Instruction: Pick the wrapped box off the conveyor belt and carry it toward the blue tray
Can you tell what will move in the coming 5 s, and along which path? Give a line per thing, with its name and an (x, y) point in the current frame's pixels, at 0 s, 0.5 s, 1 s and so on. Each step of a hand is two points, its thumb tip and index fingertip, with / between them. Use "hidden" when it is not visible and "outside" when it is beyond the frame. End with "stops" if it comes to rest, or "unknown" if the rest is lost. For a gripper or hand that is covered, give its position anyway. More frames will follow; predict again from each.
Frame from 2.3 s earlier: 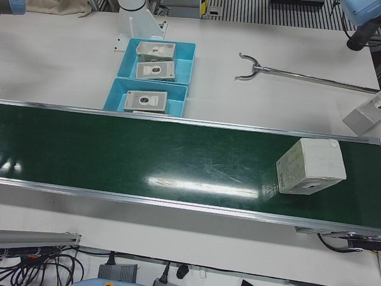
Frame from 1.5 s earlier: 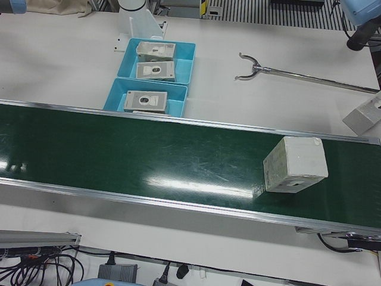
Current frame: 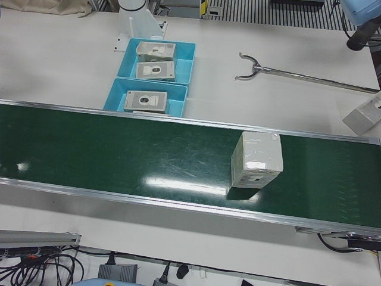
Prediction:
white plastic-wrapped box: (257, 160) (244, 158) (231, 156) (219, 155) (207, 153) (192, 152) (179, 151) (166, 149) (154, 148) (142, 146) (131, 145)

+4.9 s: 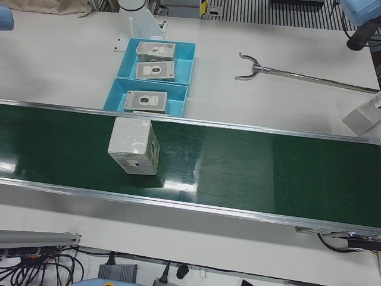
white plastic-wrapped box: (134, 145) (122, 144) (109, 143) (99, 141) (91, 140) (81, 139) (66, 138) (54, 136) (45, 135) (36, 134) (30, 132)

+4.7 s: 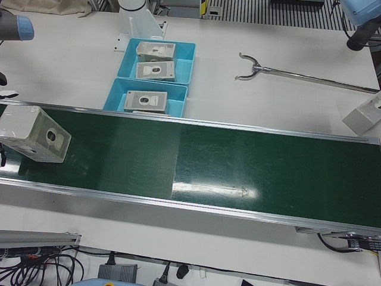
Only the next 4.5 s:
white plastic-wrapped box: (33, 133) (29, 131) (25, 128) (29, 119) (58, 86) (88, 53) (105, 49) (115, 62) (123, 78) (129, 92)
grey plastic-wrapped box: (366, 114) (362, 115) (358, 116) (356, 122) (365, 146) (373, 170) (373, 177) (368, 174) (361, 172) (352, 170)
left five-fingered robot hand: (18, 94)/(3, 150) (17, 95)/(5, 147) (15, 96)/(7, 143) (20, 90)/(15, 133) (47, 56)/(44, 98) (75, 22)/(73, 64) (91, 15)/(92, 55) (101, 23)/(105, 62) (107, 28)/(111, 69) (107, 27)/(108, 74)

